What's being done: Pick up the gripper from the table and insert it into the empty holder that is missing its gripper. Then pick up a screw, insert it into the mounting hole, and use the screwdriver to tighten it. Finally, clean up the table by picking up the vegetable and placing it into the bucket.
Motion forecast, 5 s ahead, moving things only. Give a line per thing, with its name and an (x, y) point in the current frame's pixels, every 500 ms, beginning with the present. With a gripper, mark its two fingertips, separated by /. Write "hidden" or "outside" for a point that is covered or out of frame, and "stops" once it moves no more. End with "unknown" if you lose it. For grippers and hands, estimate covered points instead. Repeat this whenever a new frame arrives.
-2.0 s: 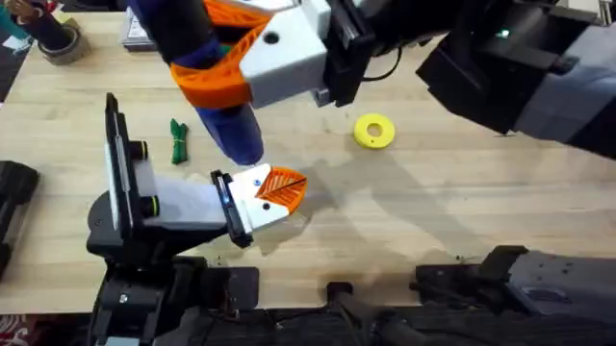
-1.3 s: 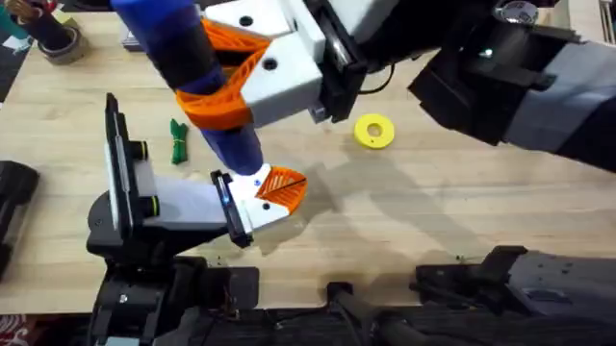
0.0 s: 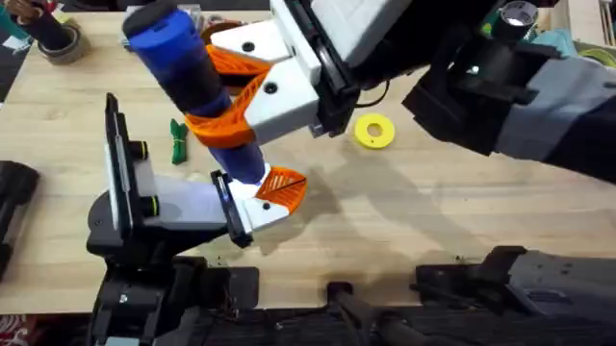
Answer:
right gripper: (180, 62)/(185, 117) (180, 62)/(185, 117) (180, 62)/(185, 118) (182, 64)/(187, 119) (183, 65)/(189, 120) (183, 65)/(189, 120) (183, 65)/(189, 120) (183, 65)/(189, 120) (182, 68)/(188, 122) (180, 73)/(186, 125) (181, 74)/(187, 126)

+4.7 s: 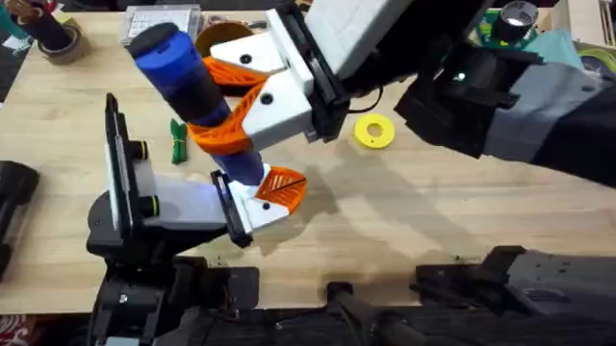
blue electric screwdriver: (197, 105) (198, 107) (200, 40) (316, 20) (416, 29) (439, 85) (455, 102) stops
left gripper: (305, 177)/(306, 181) (305, 177)/(306, 181) (305, 177)/(306, 181) (306, 177)/(307, 181) (306, 177)/(307, 181) (306, 177)/(307, 181) (306, 177)/(307, 181) (298, 161)/(316, 199) (279, 134)/(313, 186) (221, 86)/(273, 117) (193, 78)/(214, 93)
right gripper: (180, 73)/(187, 125) (181, 75)/(188, 127) (168, 0)/(162, 34) (286, 0)/(279, 15) (397, 19)/(387, 33) (422, 79)/(414, 94) (437, 98)/(429, 115) (444, 90)/(432, 110) outside (473, 12)/(474, 35) (459, 74)/(457, 88)

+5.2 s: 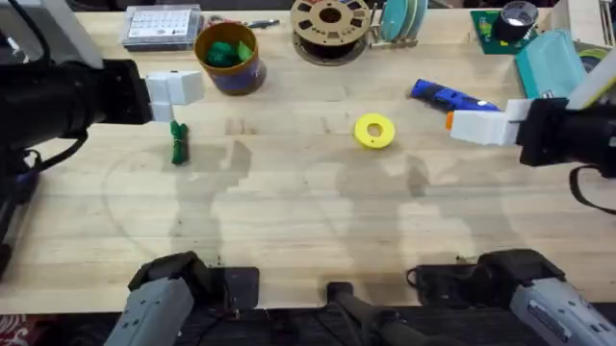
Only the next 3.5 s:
green toy vegetable bundle: (179, 141) (179, 141) (179, 141) (179, 141) (174, 142) (198, 107) (221, 71) (240, 42)
left gripper: (195, 88)/(191, 100) (158, 98)/(149, 109) (199, 131)/(151, 146) (205, 138)/(159, 151) (181, 142)/(170, 143) (204, 99)/(194, 101) (226, 56)/(218, 59) (244, 22)/(237, 26)

